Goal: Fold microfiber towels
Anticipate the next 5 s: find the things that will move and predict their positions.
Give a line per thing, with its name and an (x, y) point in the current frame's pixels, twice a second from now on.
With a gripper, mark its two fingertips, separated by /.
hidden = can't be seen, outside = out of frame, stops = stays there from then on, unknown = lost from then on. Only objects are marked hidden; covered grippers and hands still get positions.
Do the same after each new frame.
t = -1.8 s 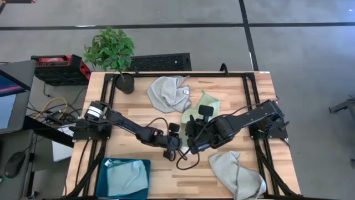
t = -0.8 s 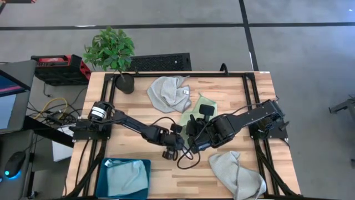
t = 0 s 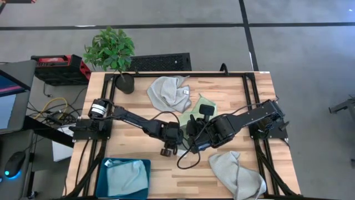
light green microfiber towel: (195, 119) (192, 122) (187, 123) (181, 120) (175, 118) (169, 113) (165, 98) (166, 97) (171, 111) (174, 119) (174, 118)
robot's left gripper: (174, 141)/(173, 145) (172, 142)/(172, 142) (166, 140)/(166, 140) (158, 138)/(158, 138) (150, 123)/(150, 123) (141, 103)/(141, 103) (135, 81)/(135, 81) (140, 95)/(140, 95) (138, 126)/(138, 126) (141, 139)/(141, 139) (142, 134)/(142, 134)
robot's right gripper: (194, 123)/(194, 122) (194, 123)/(194, 122) (197, 119)/(198, 119) (197, 117)/(197, 116) (197, 108)/(198, 108) (199, 98)/(199, 97) (204, 77)/(205, 77) (203, 87)/(203, 87) (206, 118)/(206, 118) (203, 132)/(204, 131) (202, 125)/(203, 125)

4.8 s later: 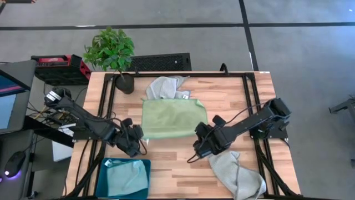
light green microfiber towel: (174, 118) (174, 117) (174, 115) (174, 113) stops
robot's left gripper: (141, 138)/(141, 138) (142, 128)/(142, 128) (141, 117)/(141, 117) (145, 111)/(145, 111) (145, 109)/(145, 109) (142, 100)/(144, 102) (142, 104)/(146, 108) (146, 119)/(149, 124) (146, 124)/(149, 129) stops
robot's right gripper: (203, 129)/(203, 128) (200, 120)/(200, 119) (200, 109)/(200, 109) (205, 106)/(205, 106) (203, 102)/(204, 102) (203, 97)/(206, 95) (200, 98)/(204, 93) (201, 123)/(201, 118) (200, 120)/(200, 116) (201, 123)/(201, 119) (201, 124)/(201, 117)

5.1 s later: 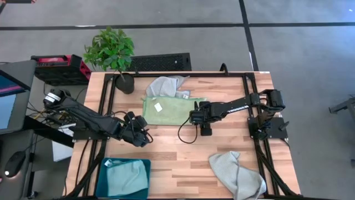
light green microfiber towel: (175, 111) (172, 111) (170, 111) (166, 111) (163, 110) (161, 109) (158, 109) stops
robot's right gripper: (202, 123)/(201, 116) (203, 121)/(203, 115) (198, 115)/(198, 115) (179, 111)/(179, 110) (172, 107)/(172, 107) (169, 105)/(169, 105) (163, 104)/(163, 104) (154, 108)/(154, 107) (152, 110)/(152, 108) (151, 113)/(151, 106) (158, 114)/(159, 105)

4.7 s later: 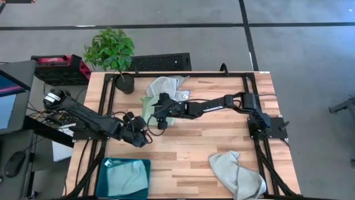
light green microfiber towel: (158, 111) (158, 111) (158, 111) (158, 111) (156, 114) (150, 126) (142, 145) (136, 158) (132, 166) (128, 174) (125, 179)
grey microfiber towel: (168, 95) (168, 95) (168, 95) (168, 95) (167, 96) (164, 100) stops
robot's left gripper: (144, 125)/(147, 130) (147, 124)/(148, 129) (152, 121)/(153, 126) (153, 119)/(153, 124) (149, 123)/(149, 124) (141, 133)/(141, 133) (130, 148)/(130, 148) (122, 165)/(122, 165) (119, 179)/(119, 179) (117, 190)/(117, 190) (117, 194)/(117, 194)
robot's right gripper: (151, 115)/(152, 106) (165, 118)/(165, 108) (169, 128)/(168, 118) (169, 128)/(169, 118) (170, 128)/(169, 118) (170, 128)/(170, 118) (170, 127)/(171, 117) (171, 130)/(171, 120) (172, 137)/(171, 127) stops

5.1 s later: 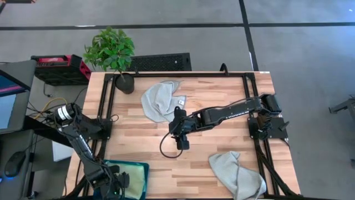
robot's left gripper: (117, 193)/(117, 193) (118, 188)/(119, 193) (114, 187)/(114, 193) (125, 166)/(126, 172) (127, 154)/(130, 160) (129, 152)/(131, 158) (129, 152)/(131, 158) (128, 153)/(131, 159) (130, 152)/(132, 157) (136, 144)/(139, 150) (148, 132)/(150, 138)
robot's right gripper: (172, 138)/(171, 127) (172, 137)/(171, 127) (171, 135)/(171, 125) (175, 111)/(179, 103) (183, 101)/(189, 96) (181, 98)/(187, 93) (181, 101)/(187, 97) (184, 99)/(185, 98) (182, 97)/(183, 97) (181, 89)/(182, 89) (179, 83)/(179, 83)

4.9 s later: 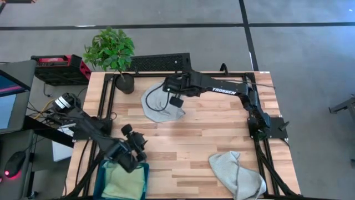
grey microfiber towel: (163, 103) (164, 102) (165, 102) (166, 102) (166, 101) (168, 99) (169, 100) (170, 102) (172, 105) stops
robot's left gripper: (144, 135)/(147, 140) (157, 128)/(159, 134) (154, 121)/(156, 126) (154, 117)/(155, 122) (152, 117)/(153, 119) (149, 120)/(149, 120) (149, 119)/(149, 119) (148, 124)/(148, 124) stops
robot's right gripper: (179, 86)/(179, 86) (182, 76)/(182, 76) (182, 75)/(183, 74) (182, 75)/(183, 74) (182, 75)/(183, 74) (192, 67)/(193, 66) (198, 67)/(198, 67) (196, 72)/(197, 71) (193, 74)/(195, 71) (176, 108)/(176, 104) (170, 123)/(171, 119)

